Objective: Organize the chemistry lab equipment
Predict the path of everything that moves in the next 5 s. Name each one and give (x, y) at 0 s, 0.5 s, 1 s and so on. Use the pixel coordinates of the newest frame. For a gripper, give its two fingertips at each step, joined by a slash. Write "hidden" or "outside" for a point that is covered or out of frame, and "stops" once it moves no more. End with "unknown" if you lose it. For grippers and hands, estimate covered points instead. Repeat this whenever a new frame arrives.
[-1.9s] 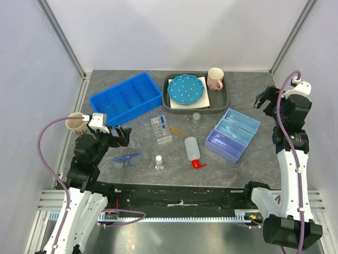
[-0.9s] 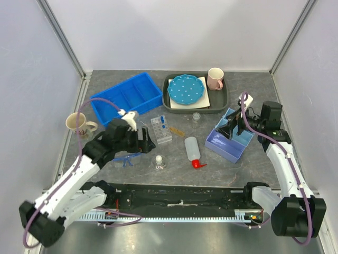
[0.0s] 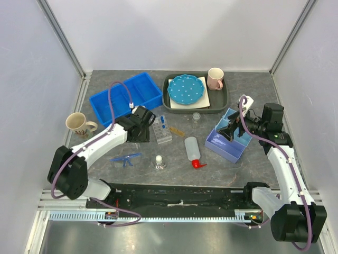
clear glass beaker: (135, 142) (136, 142) (135, 138) (137, 115) (140, 91) (145, 89) (148, 93) stops
robot's left gripper: (134, 140)/(145, 140) (137, 139)/(141, 139) (139, 137)/(139, 137) (138, 113)/(138, 113) (145, 84)/(145, 84) (148, 87)/(148, 87) (151, 93)/(152, 93) (148, 92)/(156, 93) (141, 80)/(155, 81) (131, 111)/(146, 116) (126, 126)/(142, 130)
robot's right gripper: (217, 130)/(227, 118) (217, 130)/(227, 118) (218, 130)/(228, 117) (218, 130)/(229, 117) (218, 129)/(229, 116) (218, 129)/(229, 116) (218, 130)/(229, 117) (218, 130)/(228, 117) (218, 131)/(228, 117) (217, 134)/(225, 119) (200, 143)/(205, 126)

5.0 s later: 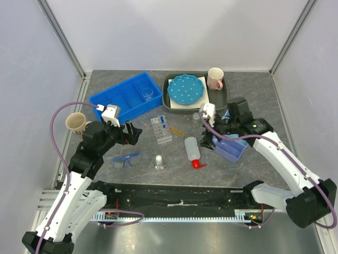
wash bottle with red cap: (193, 151) (193, 151) (193, 151) (193, 151) (193, 150) (191, 146) (196, 134) (197, 133) (197, 133) (174, 123) (139, 96)
robot's left gripper: (125, 126)/(141, 129) (119, 125)/(135, 126) (117, 125)/(134, 126) (117, 125)/(134, 126) (117, 125)/(134, 126) (128, 126)/(143, 129) (159, 136)/(167, 136) (188, 138)/(199, 139) (196, 133)/(204, 133) (176, 126)/(181, 125) (137, 97)/(142, 94)
robot's right gripper: (198, 144)/(202, 127) (182, 144)/(195, 134) (182, 142)/(197, 136) (182, 144)/(197, 139) (184, 144)/(194, 141) (183, 138)/(192, 135) (190, 122)/(198, 122) (192, 121)/(199, 122) (194, 120)/(200, 121) (199, 121)/(210, 113) (206, 134)/(214, 120)

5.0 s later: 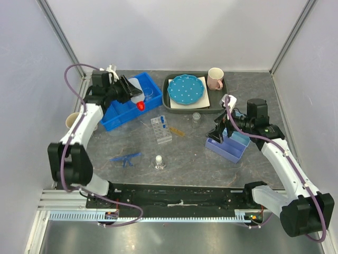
wash bottle with red cap: (136, 93) (128, 83) (129, 88) (132, 96) stops
robot's left gripper: (137, 96)/(141, 92) (129, 86)/(133, 81) (128, 90)/(133, 86) (125, 90)/(134, 82) (118, 99)/(129, 94) (113, 121)/(128, 121) (117, 127)/(130, 126) (122, 129)/(134, 129) (148, 136)/(160, 140) (181, 117)/(196, 121) (193, 111)/(207, 116)
robot's right gripper: (206, 134)/(214, 121) (206, 138)/(214, 125) (206, 139)/(214, 127) (206, 140)/(214, 128) (208, 143)/(214, 127) (208, 137)/(213, 121) (198, 131)/(205, 116) (200, 130)/(208, 115) (215, 125)/(227, 113) (227, 114)/(242, 107) (227, 113)/(243, 107)

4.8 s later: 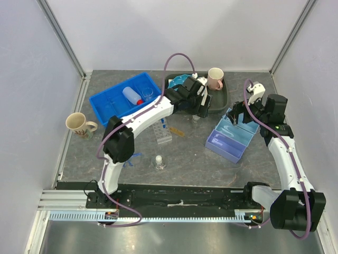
small clear glass jar: (196, 120) (196, 120) (196, 120) (196, 120) hidden hidden hidden (121, 104) stops
robot's left gripper: (192, 110)/(207, 115) (190, 115)/(204, 120) (191, 118)/(202, 123) (192, 120)/(199, 123) (187, 119)/(195, 123) (135, 98)/(143, 97) (114, 98)/(122, 95) (116, 101)/(123, 99) (115, 106)/(125, 103) (111, 100)/(124, 96) (115, 104)/(128, 101)
robot's right gripper: (227, 113)/(243, 107) (227, 113)/(243, 107) (227, 113)/(243, 107) (227, 113)/(242, 107) (227, 113)/(242, 107) (227, 114)/(242, 107) (226, 114)/(241, 108) (226, 114)/(241, 108) (226, 114)/(241, 108) (226, 114)/(241, 108) (220, 123)/(231, 110)

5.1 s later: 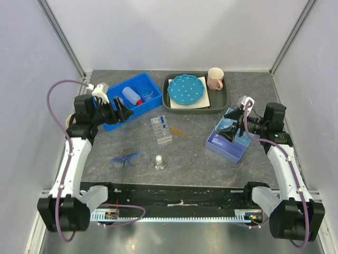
robot's left gripper: (121, 113)/(132, 112) (133, 130)/(142, 131) (152, 148)/(166, 153) (152, 154)/(166, 161) (154, 155)/(168, 163) (154, 157)/(168, 165) stops
robot's right gripper: (216, 131)/(224, 116) (212, 141)/(215, 125) stops

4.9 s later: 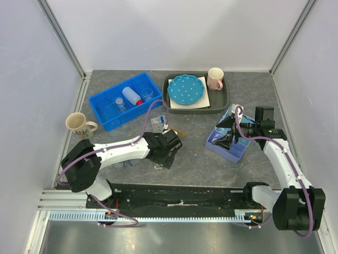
round glass flask: (158, 164) (158, 163) hidden (110, 105) (107, 107) (106, 109) (106, 111) (107, 114) stops
white flask cap: hidden hidden hidden hidden hidden hidden hidden (107, 111) (103, 106) (101, 104) hidden
robot's left gripper: (151, 158)/(167, 165) (152, 159)/(166, 165) (144, 145)/(160, 148) (107, 107)/(122, 102) (100, 106)/(114, 101) (98, 109)/(112, 105) (99, 110)/(113, 107) (99, 111)/(114, 107) (98, 110)/(114, 106) (96, 103)/(112, 98) (97, 102)/(114, 98)

